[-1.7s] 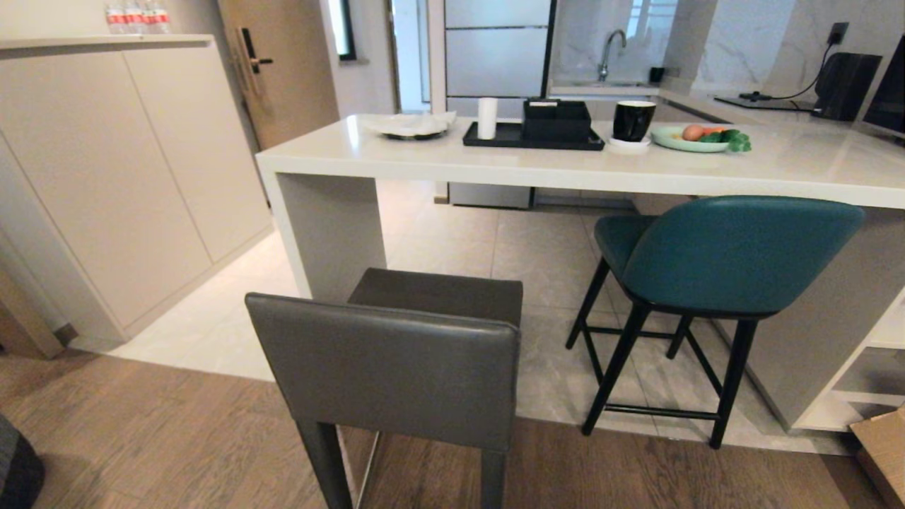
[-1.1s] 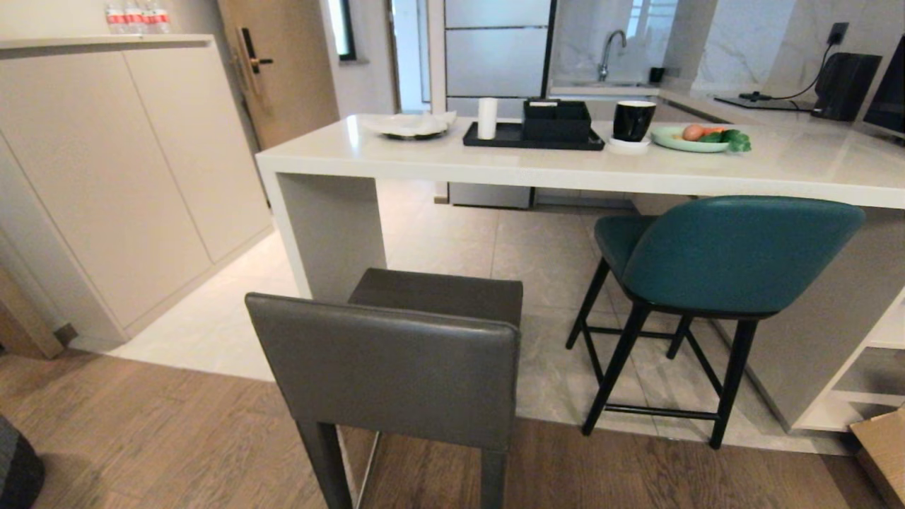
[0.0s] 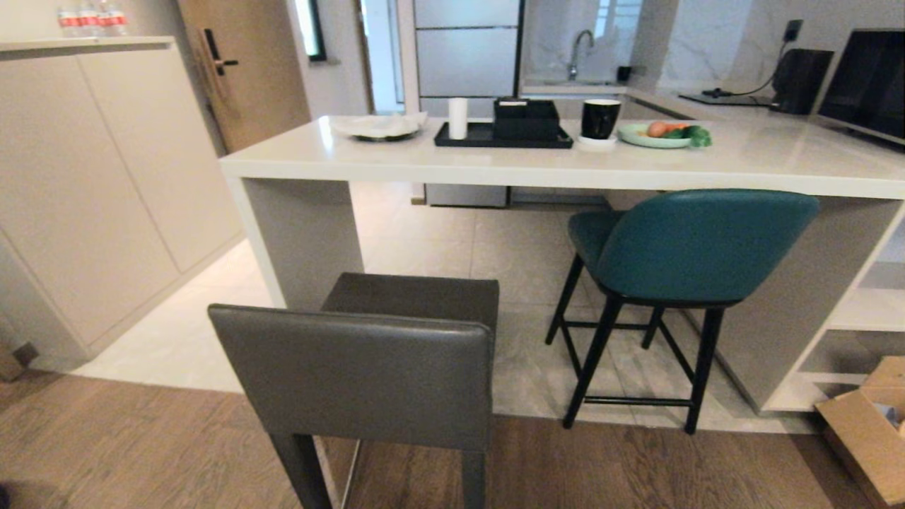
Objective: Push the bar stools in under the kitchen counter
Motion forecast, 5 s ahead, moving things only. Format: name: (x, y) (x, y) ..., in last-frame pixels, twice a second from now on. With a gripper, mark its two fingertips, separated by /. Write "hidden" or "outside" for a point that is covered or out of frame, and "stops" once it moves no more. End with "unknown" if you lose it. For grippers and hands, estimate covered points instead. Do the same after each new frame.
teal bar stool: (676, 284) (602, 273) (557, 266) (557, 266) (557, 266) (557, 266) (557, 266) (557, 266) (556, 266) (541, 267) (509, 269)

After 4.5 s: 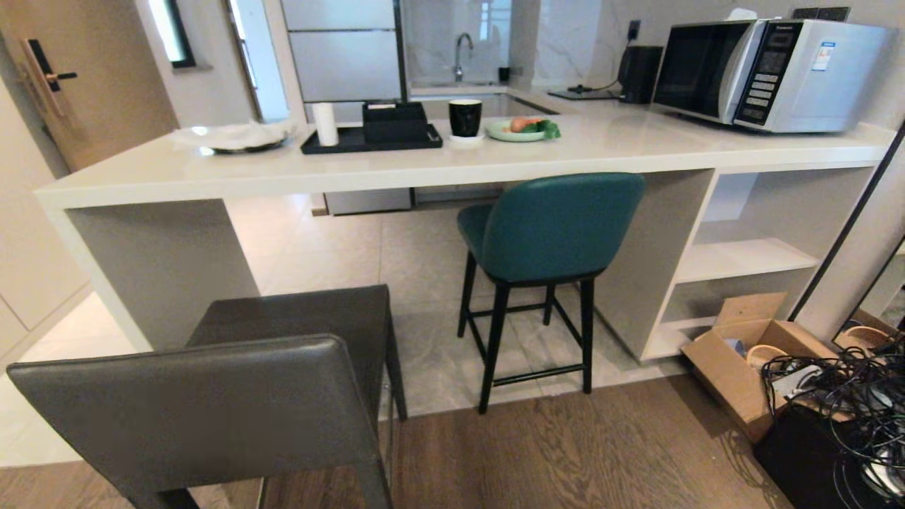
teal bar stool: (543, 267) (511, 269) (479, 269) (449, 270) (441, 275) (434, 281) (436, 303) (436, 329) (433, 363) (432, 377) (431, 379)

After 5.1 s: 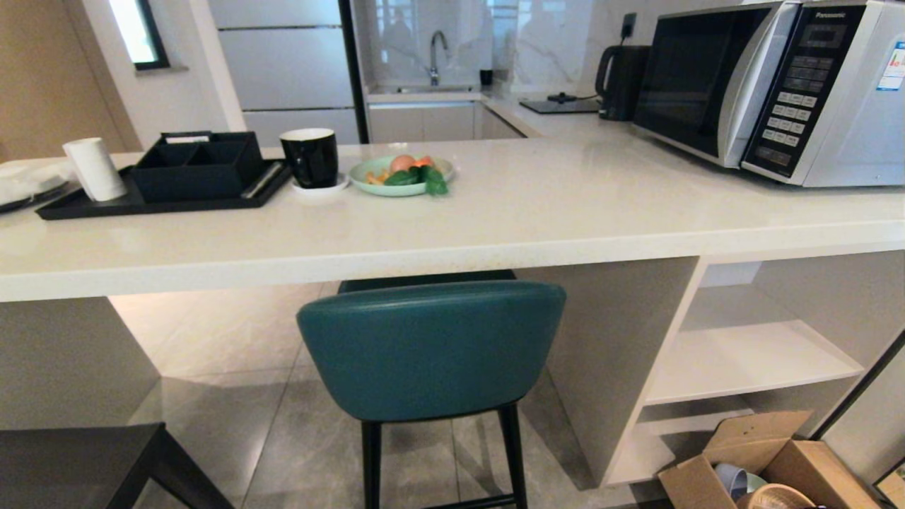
robot's left gripper: outside outside (154, 393)/(157, 393) (237, 362)/(240, 362) (252, 371)/(254, 371) (255, 377)/(257, 376) (248, 393)/(250, 392) (269, 372)/(271, 371) (261, 328)/(263, 327) (275, 298)/(277, 297) (290, 272)/(291, 272)
robot's right gripper: outside outside (751, 368)/(752, 368) (653, 387)/(655, 386) (649, 391)/(651, 391) (645, 394)/(647, 393) (625, 377)/(626, 377) (593, 359)/(595, 359) (600, 322)/(602, 322) (594, 295)/(595, 296) (584, 269)/(585, 269)

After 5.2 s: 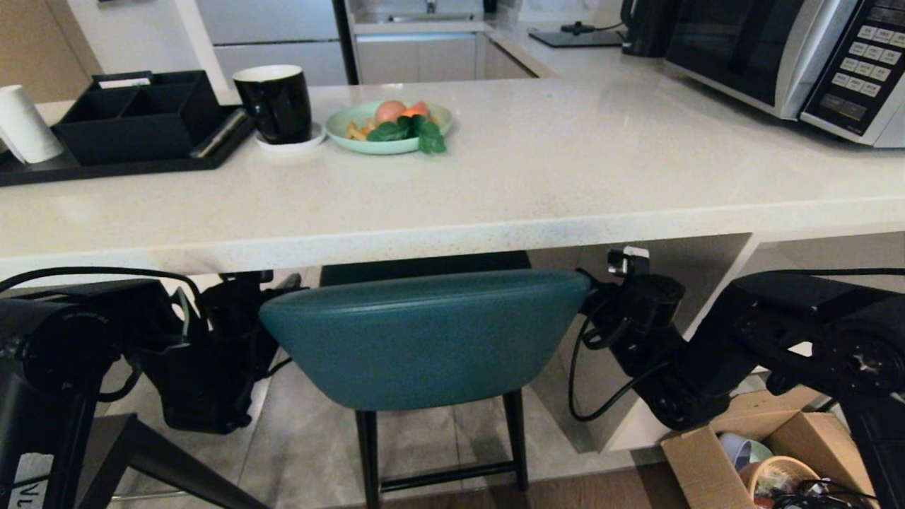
teal bar stool: (427, 366) (427, 366) (419, 375) (425, 385) (433, 391) (437, 385) (436, 390) (436, 395) stops
robot's left gripper: (298, 272)/(300, 272) (306, 264)/(308, 264) (307, 278)/(309, 278) (313, 290)/(315, 290) (323, 305)/(325, 305) (326, 305)/(328, 305) (327, 304)/(329, 304) (326, 306)/(328, 306) stops
robot's right gripper: (577, 264)/(578, 264) (555, 257)/(556, 257) (543, 271)/(544, 271) (551, 287)/(552, 287) (552, 286)/(553, 286) (554, 287)/(555, 287) (554, 289)/(555, 289) (556, 300)/(557, 300) stops

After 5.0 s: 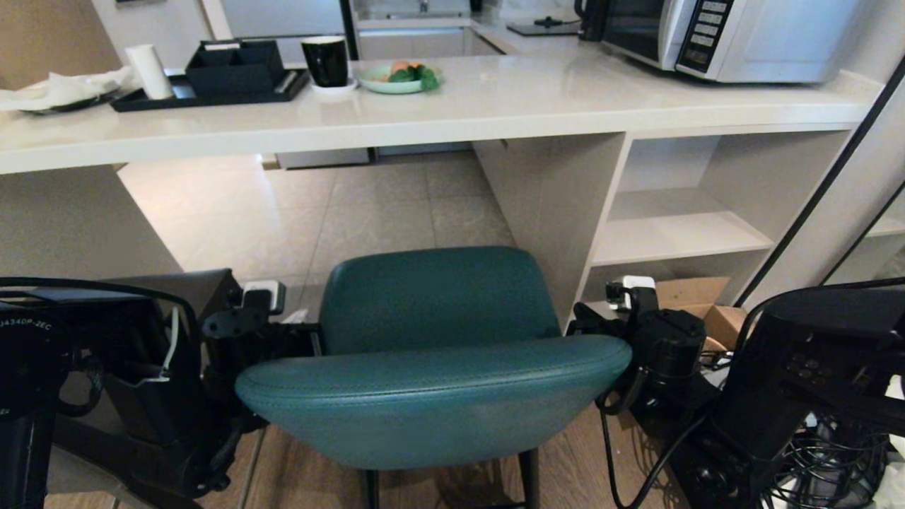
robot's left gripper: (327, 312)/(329, 312) (319, 310)/(321, 310) (318, 305)/(320, 305) (295, 273)/(296, 273) (264, 242)/(266, 242) (211, 192)/(213, 192) (150, 171)/(153, 171) outside outside outside outside
robot's right gripper: (553, 303)/(554, 303) (550, 301)/(551, 301) (563, 296)/(564, 296) (581, 275)/(582, 275) (612, 239)/(613, 240) (722, 176)/(723, 176) outside outside stops

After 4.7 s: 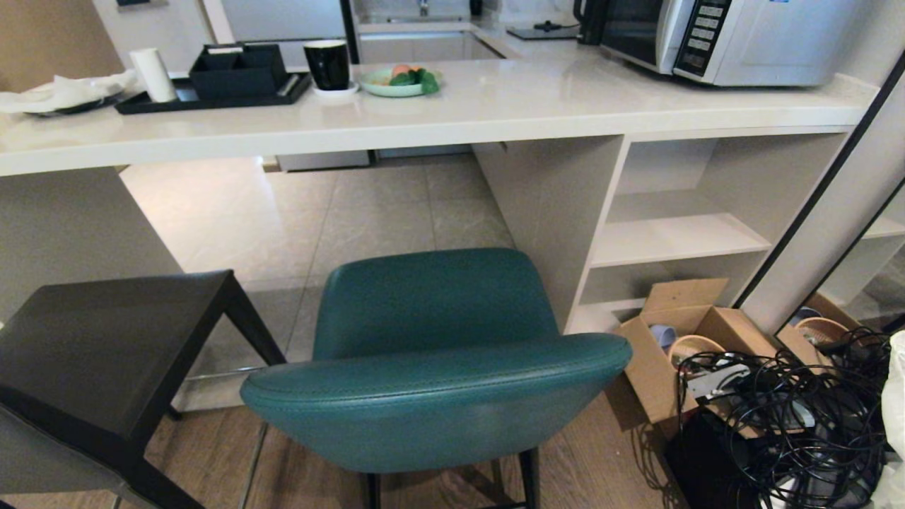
teal bar stool: (436, 399) (436, 399) (436, 399) (436, 399) (438, 402) (441, 408) (441, 409) (441, 395) (441, 383) (463, 383) (495, 383)

